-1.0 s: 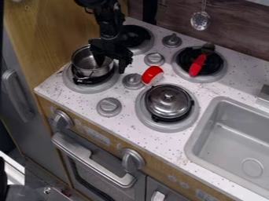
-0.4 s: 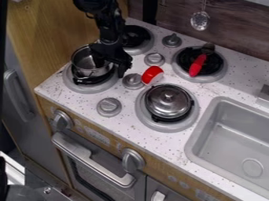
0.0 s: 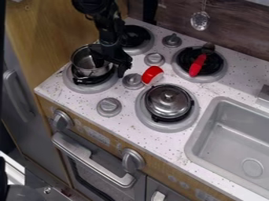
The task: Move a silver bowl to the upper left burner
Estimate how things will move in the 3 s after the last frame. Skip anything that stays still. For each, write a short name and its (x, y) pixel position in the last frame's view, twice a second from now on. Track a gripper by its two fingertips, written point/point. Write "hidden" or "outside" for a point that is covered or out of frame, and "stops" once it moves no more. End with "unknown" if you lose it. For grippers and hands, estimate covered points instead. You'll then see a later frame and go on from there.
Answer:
silver bowl: (92, 63) (92, 63) (109, 50) (127, 37) (129, 35) (129, 37) (129, 37)
black robot gripper: (99, 68)/(120, 78) (104, 67)/(113, 74) (121, 55)/(127, 60) (137, 43)/(141, 47) (136, 41)/(145, 47) (132, 42)/(150, 53) (127, 43)/(147, 54)

